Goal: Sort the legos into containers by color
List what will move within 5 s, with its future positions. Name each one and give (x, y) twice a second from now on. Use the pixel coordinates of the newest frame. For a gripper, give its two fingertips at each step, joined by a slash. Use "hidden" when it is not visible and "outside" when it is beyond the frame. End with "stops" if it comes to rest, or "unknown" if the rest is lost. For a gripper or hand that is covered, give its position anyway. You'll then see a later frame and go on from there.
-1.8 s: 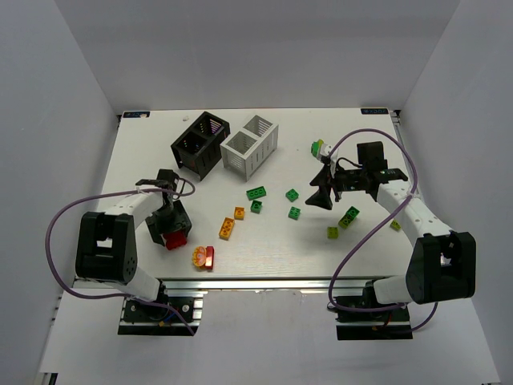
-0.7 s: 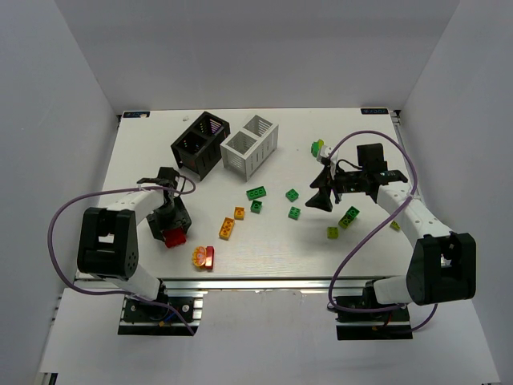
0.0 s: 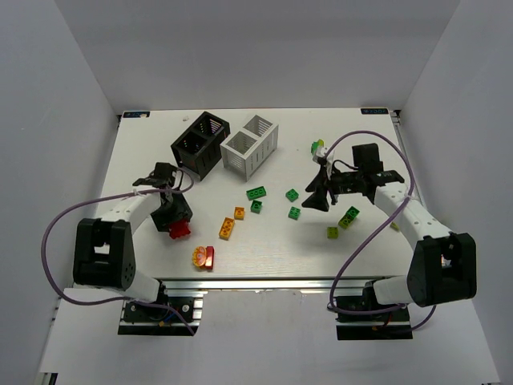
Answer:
red lego brick: (178, 225) (216, 183) (231, 167) (232, 169) (232, 169) (232, 169) hidden hidden hidden (193, 143) (193, 143)
red lego brick: (180, 233) (221, 186) (237, 171) (238, 173) (238, 173) (239, 171) (249, 175) (260, 180) (265, 182) stops
robot's left gripper: (170, 229)/(188, 220) (214, 184)/(226, 170) (234, 170)/(242, 155) (234, 172)/(242, 157) (235, 172)/(242, 156) (235, 172)/(242, 156) (228, 172)/(236, 157) (200, 145)/(212, 132) (187, 137)/(203, 127) (182, 142)/(199, 134) (182, 145)/(199, 137)
robot's right gripper: (301, 204)/(304, 191) (252, 195)/(261, 184) (234, 174)/(249, 169) (236, 168)/(247, 164) (235, 169)/(249, 164) (238, 172)/(246, 168) (240, 181)/(246, 176) (250, 190)/(255, 184) (259, 184)/(265, 177) stops

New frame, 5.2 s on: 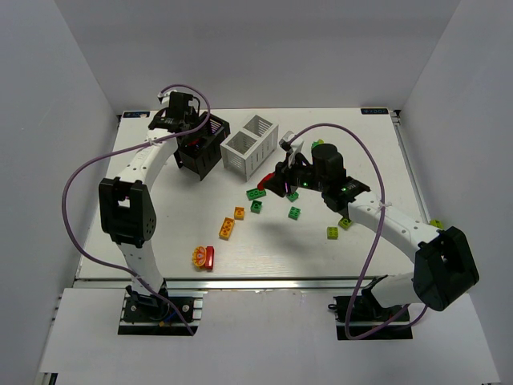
red lego brick: (266, 181) (266, 181) (241, 163) (213, 146) (190, 137) (192, 135) (191, 138) (191, 142) (191, 145) stops
robot's left gripper: (181, 143)/(199, 134) (179, 143)/(201, 133) (165, 153)/(189, 140) (145, 186)/(169, 170) (140, 196)/(163, 179) (151, 206)/(172, 188) (169, 229)/(186, 210) (187, 238)/(201, 223) (192, 250)/(210, 230) (197, 261)/(203, 235) (200, 263)/(205, 237)
robot's right gripper: (263, 183)/(268, 177) (262, 183)/(268, 177) (250, 176)/(253, 168) (203, 141)/(207, 133) (188, 141)/(193, 133) (189, 137)/(194, 130) (188, 145)/(199, 128) (228, 165)/(229, 151) (257, 209)/(258, 188) (266, 205)/(269, 183) (275, 201)/(281, 179)

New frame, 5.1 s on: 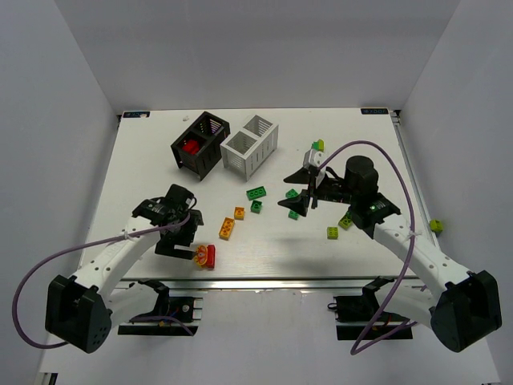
rounded orange lego piece: (200, 255) (200, 255) (201, 255) (202, 254) (203, 250) (223, 213) (237, 190) (240, 187) (239, 188) (219, 181) (191, 160)
long red lego brick: (211, 256) (211, 256) (211, 256) (212, 254) (214, 251) (233, 215) (247, 192) (249, 190) (249, 191) (252, 189) (230, 160)
robot's left gripper: (196, 253)/(201, 226) (194, 268)/(200, 242) (199, 266)/(206, 241) (199, 270)/(206, 248) (203, 260)/(209, 241) (225, 213)/(234, 197) (240, 192)/(250, 178) (243, 190)/(252, 176) (241, 191)/(250, 178) (210, 181)/(220, 167) (160, 164)/(175, 149)
robot's right gripper: (277, 201)/(283, 180) (279, 198)/(285, 178) (281, 196)/(288, 176) (282, 196)/(290, 176) (282, 197)/(288, 180) (261, 198)/(268, 190) (242, 202)/(254, 195) (243, 195)/(253, 190) (244, 196)/(250, 192) (247, 194)/(251, 188) (215, 149)/(219, 142)

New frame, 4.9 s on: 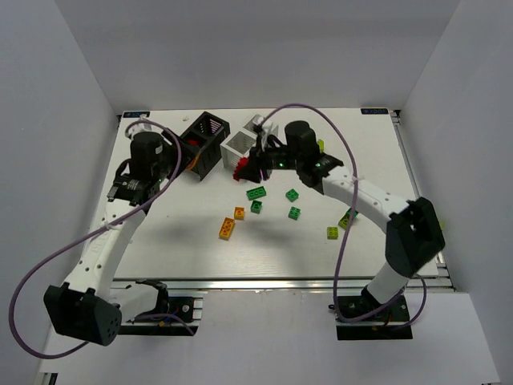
rounded orange lego piece: (191, 160) hidden hidden hidden hidden hidden (207, 160) (210, 143) (213, 127) (207, 122) (205, 123)
long red lego brick: (240, 168) (204, 138) (193, 138) (191, 142) stops
robot's left gripper: (185, 162)/(198, 148) (149, 172)/(165, 157) (145, 181)/(161, 166) (146, 184)/(162, 168) (158, 181)/(173, 167) (183, 175)/(197, 164) (197, 166)/(212, 156) (204, 151)/(219, 142) (210, 133)/(226, 125) (206, 118)/(222, 112) (199, 123)/(214, 117)
robot's right gripper: (235, 173)/(239, 167) (196, 138)/(200, 131) (188, 144)/(193, 137) (186, 148)/(197, 133) (193, 144)/(203, 124) (261, 128)/(261, 128) (290, 158)/(291, 156) (299, 168)/(302, 162) (304, 173)/(308, 167) (308, 175)/(312, 169) (310, 174)/(314, 168)

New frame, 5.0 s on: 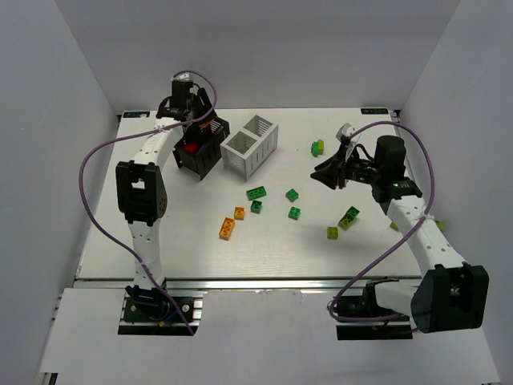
long orange lego brick: (227, 229) (227, 229) (227, 229) (227, 229) (227, 229) (227, 229) (227, 229) (227, 229) (228, 229) (236, 179) (215, 124)
robot's left gripper: (199, 121)/(214, 114) (196, 121)/(217, 112) (186, 123)/(208, 113) (190, 167)/(199, 163) (213, 215)/(227, 212) (225, 222)/(241, 223) (223, 217)/(239, 219) (221, 221)/(236, 223) (224, 222)/(233, 224) (219, 148)/(228, 147) (208, 114)/(217, 112)
robot's right gripper: (310, 174)/(314, 168) (310, 174)/(314, 168) (309, 183)/(315, 172) (312, 190)/(324, 172) (330, 192)/(335, 188) (331, 193)/(340, 186) (329, 194)/(339, 186) (329, 194)/(338, 187) (329, 194)/(339, 187) (331, 188)/(331, 188) (330, 187)/(330, 187)

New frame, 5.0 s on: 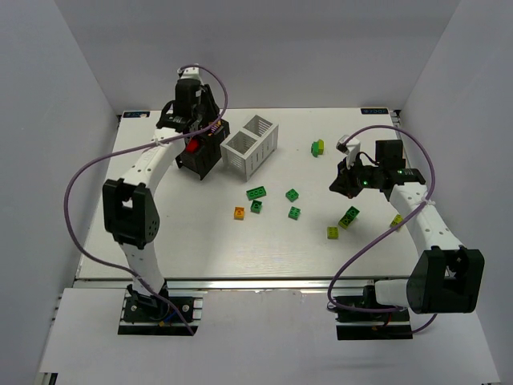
robot's left gripper: (209, 111)/(218, 109) (204, 110)/(213, 108) (205, 116)/(213, 114) (199, 118)/(216, 114) (197, 117)/(219, 112) (195, 144)/(217, 139) (192, 163)/(214, 156) (194, 168)/(216, 160) (195, 175)/(216, 166) stops
robot's right gripper: (330, 187)/(330, 187) (330, 187)/(330, 187) (329, 187)/(330, 186) (326, 191)/(334, 183) (334, 190)/(343, 173) (370, 208)/(367, 183) (430, 233)/(421, 211) (439, 236)/(431, 217) (438, 235)/(431, 216) stops

